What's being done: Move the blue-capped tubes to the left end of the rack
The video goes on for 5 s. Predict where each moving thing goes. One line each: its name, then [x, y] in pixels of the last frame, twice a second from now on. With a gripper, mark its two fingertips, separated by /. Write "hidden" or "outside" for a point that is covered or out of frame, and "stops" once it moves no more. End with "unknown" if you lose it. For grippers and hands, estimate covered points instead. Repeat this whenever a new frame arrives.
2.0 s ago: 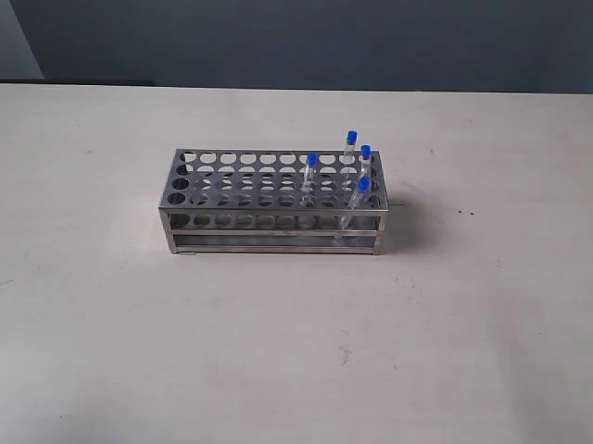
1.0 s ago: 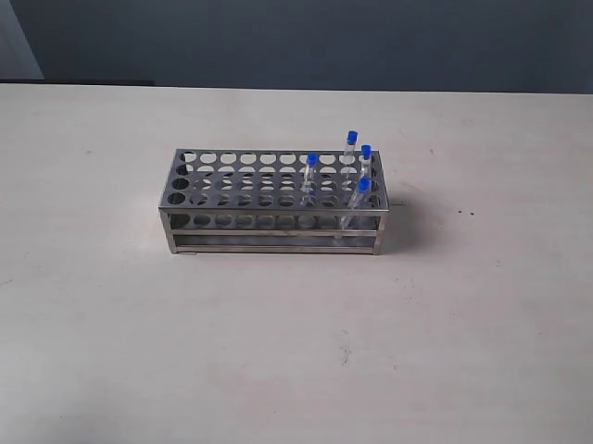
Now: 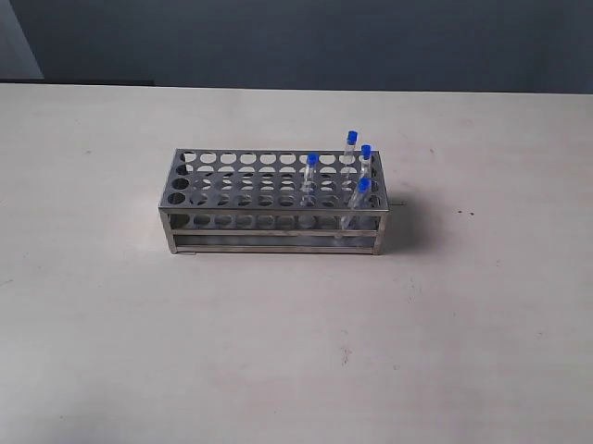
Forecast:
blue-capped clear tube: [351, 210] [351, 210] [351, 211] [348, 203] [339, 152] [255, 125] [201, 138] [191, 149] [191, 157] [183, 164] [183, 159]
robot's right gripper: outside [347, 180]/[376, 164] [343, 189]/[370, 173] [343, 200]/[354, 194] [345, 128]/[358, 122] [236, 80]/[247, 76] [180, 111]/[190, 106] [186, 131]/[196, 126] [180, 132]/[189, 126] [171, 148]/[181, 143] [171, 147]/[181, 141]

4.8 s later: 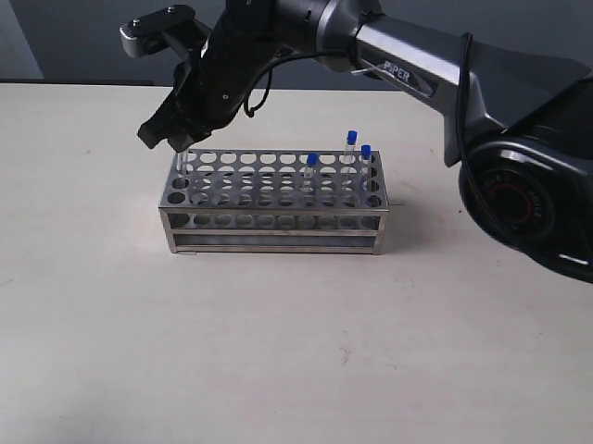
blue-capped clear tube: [183, 166] [184, 149] [186, 132] [185, 125] [185, 129] [188, 141] [188, 154] [186, 156] [184, 155] [183, 159] [184, 164]
robot's right gripper: [170, 149]/[180, 143] [167, 117]/[177, 110] [169, 104]/[179, 97] [172, 111]/[181, 104] [173, 118]/[182, 111] [179, 127]/[189, 121] [178, 135]/[188, 129] [172, 139]/[182, 133] [169, 137]/[179, 131] [157, 138]/[167, 132] [164, 147]/[174, 141]

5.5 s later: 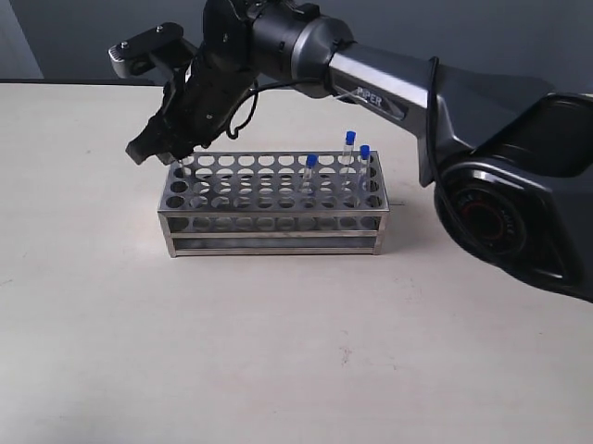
blue-capped clear tube: [307, 187] [307, 187] [307, 187] [307, 187] [308, 182] [307, 166] [297, 146] [265, 132] [209, 134] [184, 147] [187, 165]
robot's right gripper: [158, 159]/[182, 144] [226, 109]/[252, 95] [308, 164]/[334, 154] [296, 165]/[321, 156] [301, 163]/[311, 159] [300, 162]/[309, 158] [296, 119]/[307, 116] [268, 95]/[280, 90] [182, 77]/[193, 70] [170, 119]/[180, 113] [173, 148]/[183, 142]

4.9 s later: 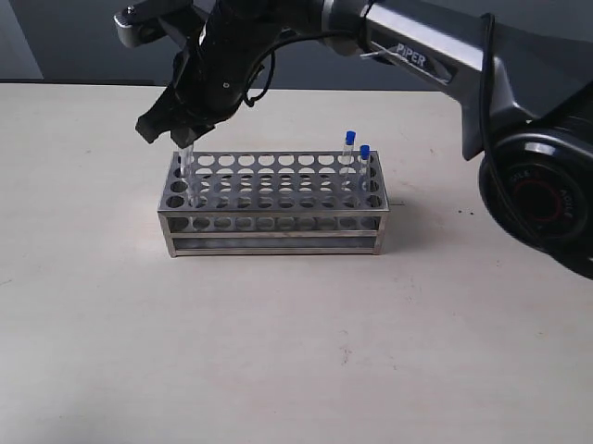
blue-capped clear tube: [187, 164] [184, 170] [181, 176] [185, 184] [188, 187] stops
blue-capped clear tube: [363, 177] [362, 177] [361, 178] [361, 178] [361, 178] [361, 178] [361, 178] [361, 178] [362, 178] [364, 174] [366, 143]
robot's right gripper: [175, 142]/[185, 136] [152, 144]/[162, 138] [158, 154]/[167, 149] [168, 165]/[177, 159] [161, 173]/[187, 159] [203, 104]/[232, 87] [345, 89]/[374, 76] [347, 136]/[375, 124] [342, 153]/[369, 141] [350, 158]/[360, 153] [357, 113]/[367, 109]

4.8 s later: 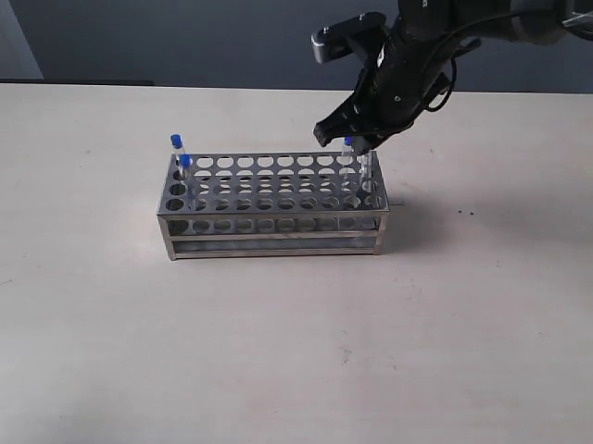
blue-capped clear tube: [366, 167] [365, 105] [283, 144] [201, 182] [185, 194] [186, 198] [186, 198] [186, 198] [186, 197] stops
blue-capped clear tube: [345, 163] [345, 163] [345, 163] [345, 163] [345, 163] [345, 163] [345, 163] [345, 163] [345, 163] [347, 158] [350, 134]
robot's right gripper: [354, 148]/[363, 144] [354, 74]/[365, 70] [144, 114]/[156, 107] [166, 170]/[177, 163] [157, 181]/[186, 163] [202, 81]/[229, 61] [328, 129]/[353, 116] [330, 124]/[355, 110] [326, 142]/[350, 130] [340, 150]/[350, 146] [340, 121]/[350, 118]

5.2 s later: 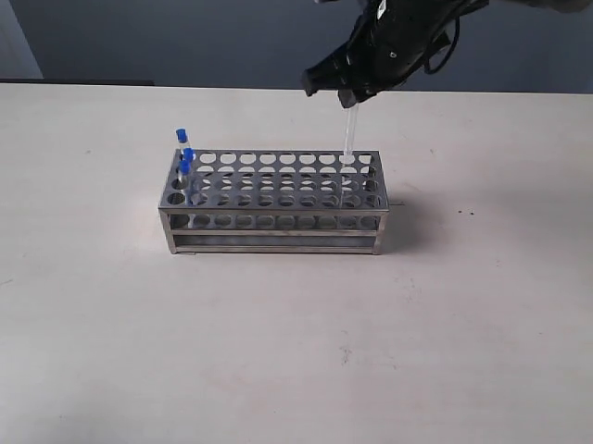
blue-capped clear tube: [351, 125] [246, 142] [215, 165] [185, 188] [182, 207] stops
robot's right gripper: [339, 100]/[350, 96] [235, 108]/[247, 104] [155, 126]/[167, 120] [163, 165]/[174, 158] [161, 207]/[195, 186] [153, 165]/[168, 157] [155, 114]/[173, 106] outside outside outside outside

